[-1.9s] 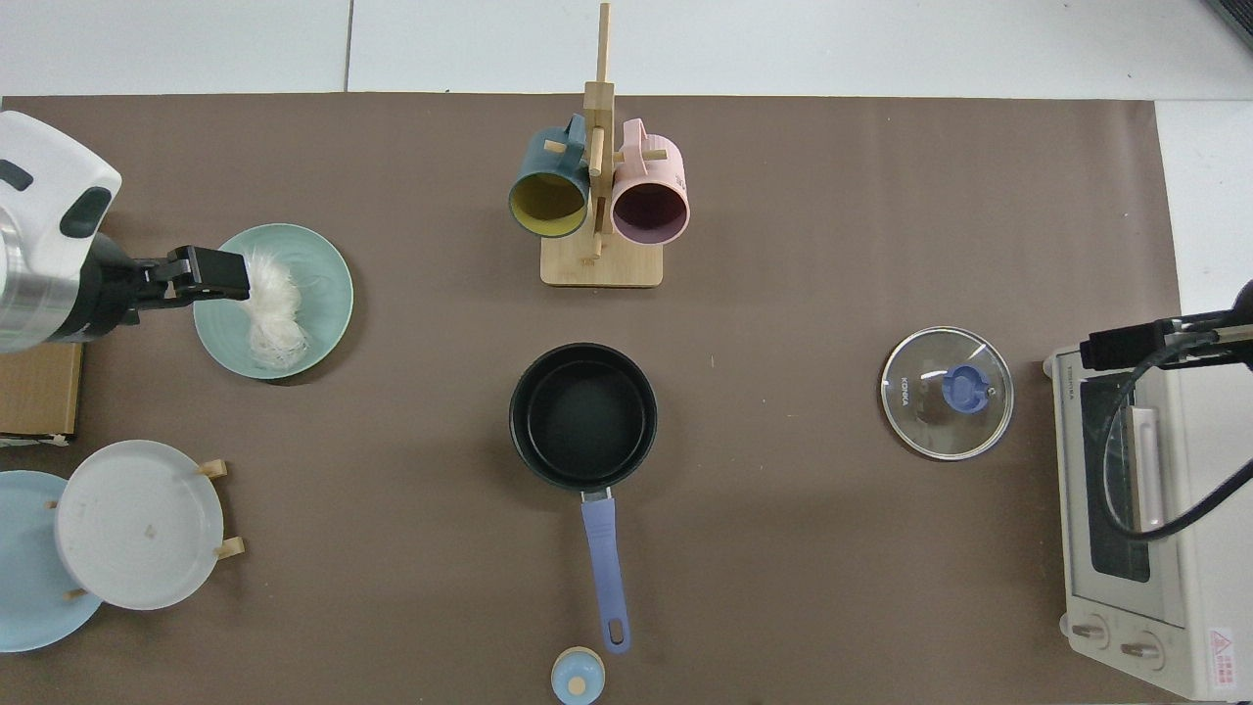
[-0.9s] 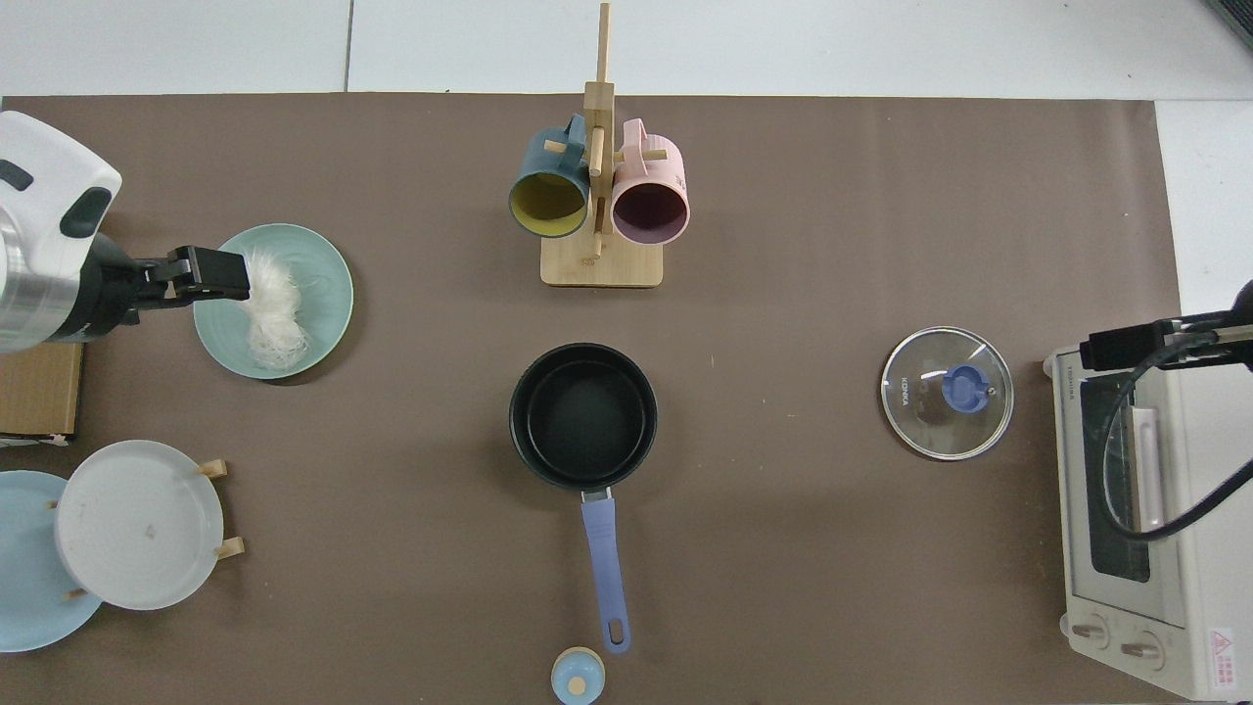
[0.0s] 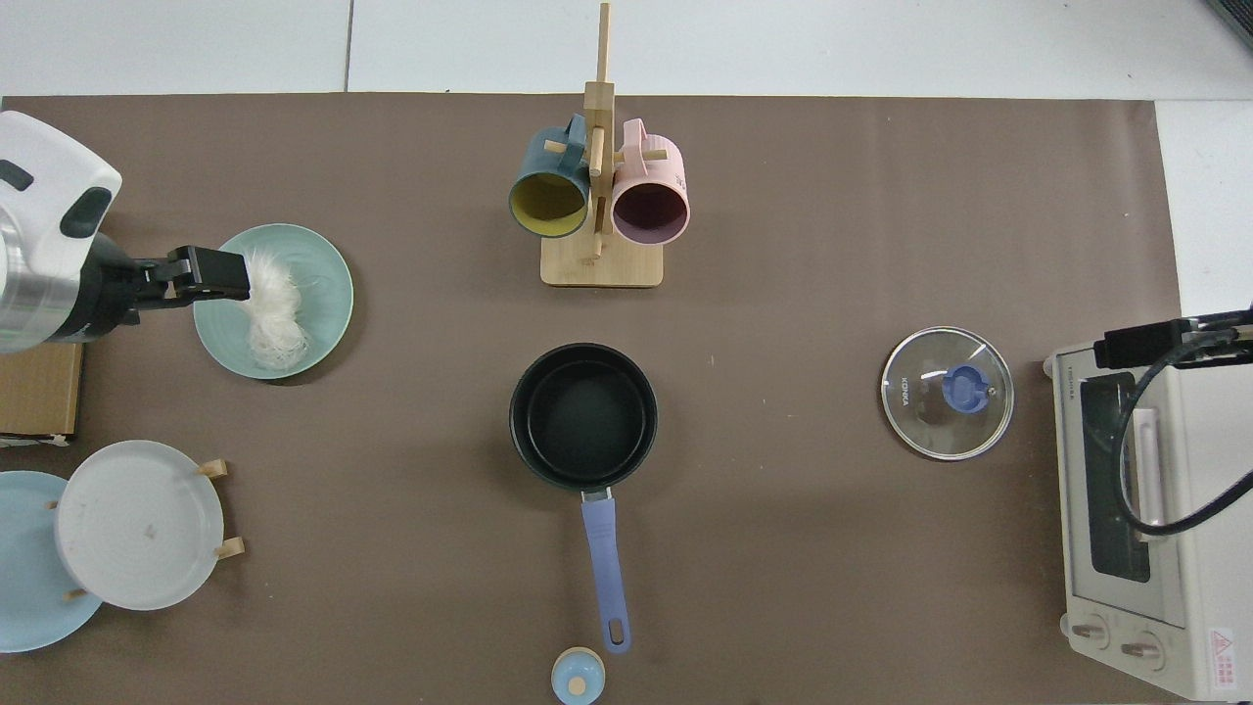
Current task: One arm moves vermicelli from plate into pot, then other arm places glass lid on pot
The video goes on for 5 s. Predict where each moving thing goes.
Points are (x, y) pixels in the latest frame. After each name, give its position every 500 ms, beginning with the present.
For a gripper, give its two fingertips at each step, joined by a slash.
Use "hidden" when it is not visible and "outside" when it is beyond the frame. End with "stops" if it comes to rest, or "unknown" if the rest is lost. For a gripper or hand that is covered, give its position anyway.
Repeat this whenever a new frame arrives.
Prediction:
glass lid with blue knob: (948, 394) (948, 394) (948, 394) (948, 394) (948, 394) (948, 394) (948, 394) (954, 384) (980, 347) (1007, 318) (1005, 316)
robot's left gripper: (240, 288)/(138, 311) (240, 288)/(138, 311) (240, 288)/(138, 311) (246, 303)/(144, 326) (101, 310)/(2, 351) (127, 302)/(47, 344) (211, 297)/(143, 336) (256, 269)/(195, 308) (263, 241)/(205, 283) (296, 256)/(239, 295) (278, 271)/(244, 294)
robot's right gripper: (1216, 348)/(1109, 355) (1225, 349)/(1117, 354) (1166, 320)/(1068, 324) (1052, 312)/(970, 312) (1014, 356)/(941, 355) (1005, 380)/(935, 381) (1000, 392)/(932, 393) (980, 391)/(947, 393) (1002, 357)/(967, 359) (1037, 319)/(998, 320) (1034, 320)/(993, 321)

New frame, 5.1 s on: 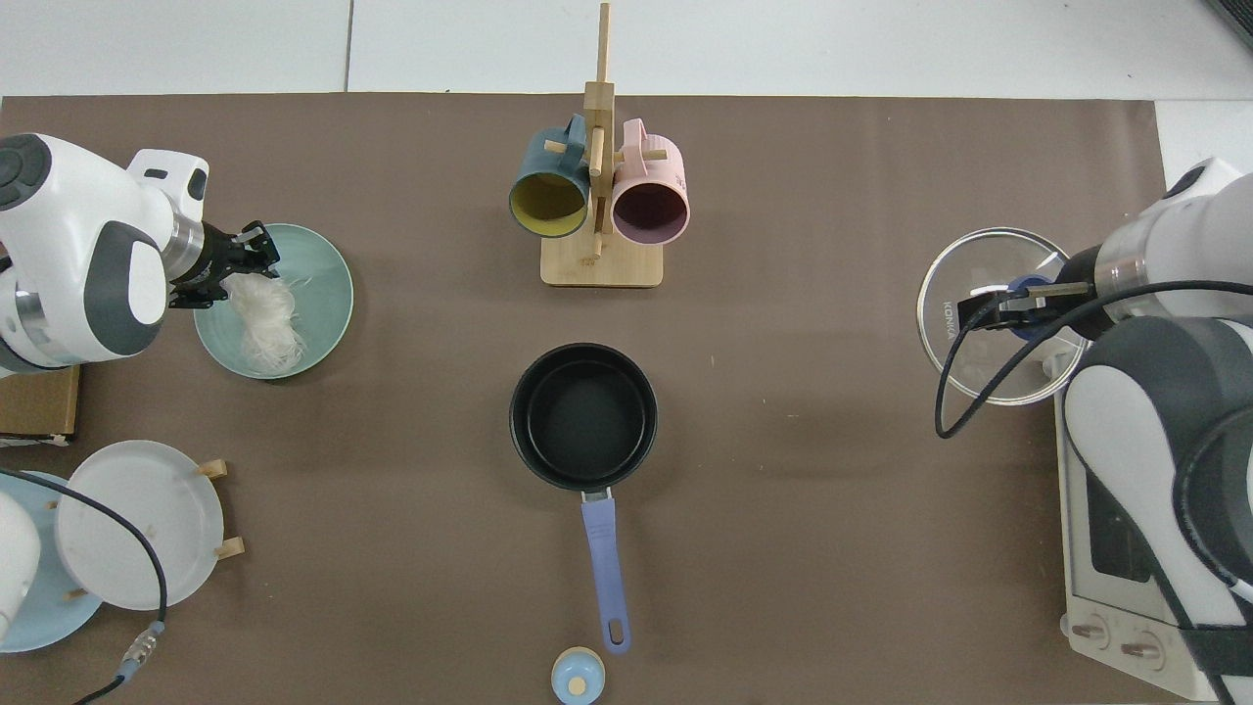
white vermicelli bundle: (264, 321) (298, 312) (476, 367) (586, 423) (587, 431) (593, 440) (593, 435) (597, 411) (597, 411) hidden hidden
glass lid with blue knob: (1004, 315) (1002, 327) (999, 337) (999, 343) (997, 345) (961, 367) (938, 376) (825, 395) (677, 425) (595, 419) (580, 416)
robot's left gripper: (275, 273)/(246, 293) (302, 262)/(276, 279) (490, 299)/(458, 315) (605, 362)/(573, 374) (614, 383)/(585, 393) (608, 385)/(579, 395) (588, 339)/(523, 369) (479, 282)/(404, 323) (331, 301)/(238, 337) (187, 302)/(90, 344) (162, 307)/(60, 343)
robot's right gripper: (1033, 321)/(992, 322) (1031, 331)/(990, 332) (1026, 344)/(986, 345) (1027, 346)/(986, 347) (1017, 357)/(978, 358) (992, 370)/(953, 372) (943, 387)/(903, 386) (846, 405)/(806, 397) (707, 433)/(670, 418) (612, 421)/(579, 403) (601, 423)/(570, 405)

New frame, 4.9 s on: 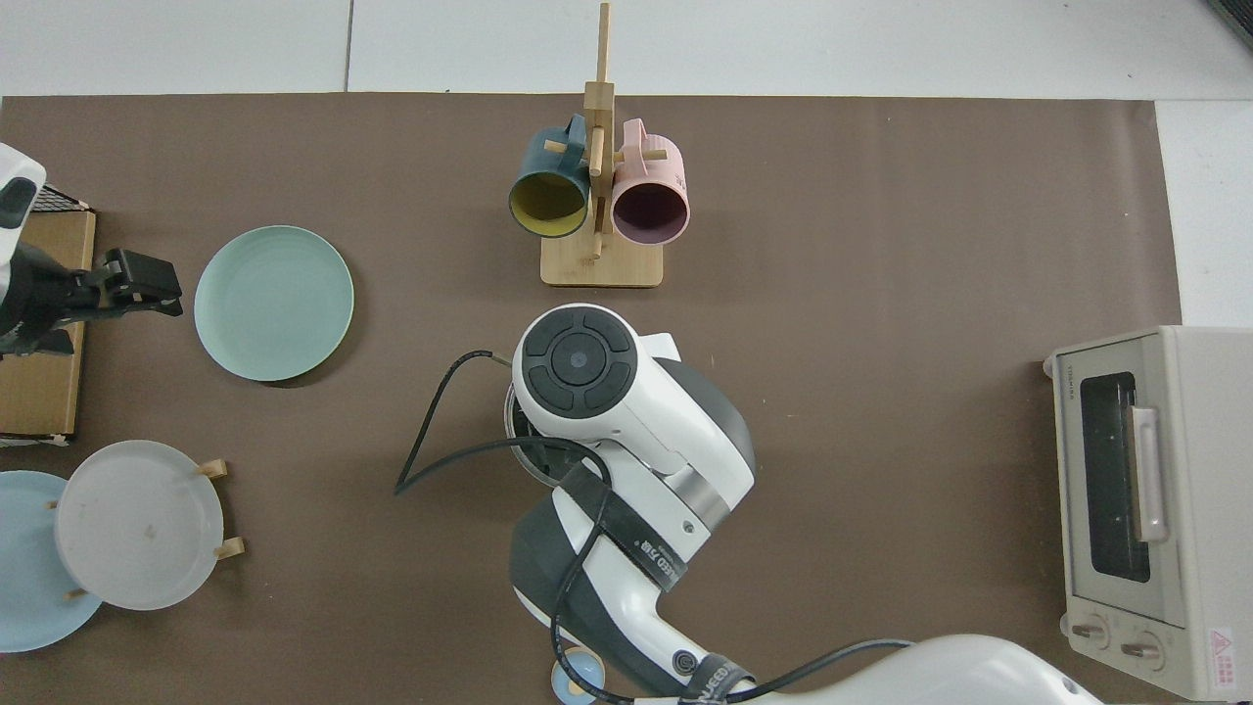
robot's left gripper: (175, 305)/(74, 342) (157, 308)/(53, 344) (156, 308)/(52, 344) (147, 308)/(41, 344) (147, 308)/(41, 344) (148, 308)/(42, 344) (141, 308)/(35, 345) (155, 308)/(48, 343) (145, 313)/(38, 350) (152, 312)/(46, 350) (179, 310)/(79, 348)
robot's right gripper: (602, 423)/(570, 404) (601, 429)/(571, 411) (601, 430)/(572, 411) (601, 426)/(572, 406) (597, 424)/(568, 404) (598, 426)/(570, 407) (599, 425)/(571, 405) (613, 437)/(552, 392) (621, 426)/(557, 378) (644, 397)/(579, 347) (764, 352)/(688, 308)

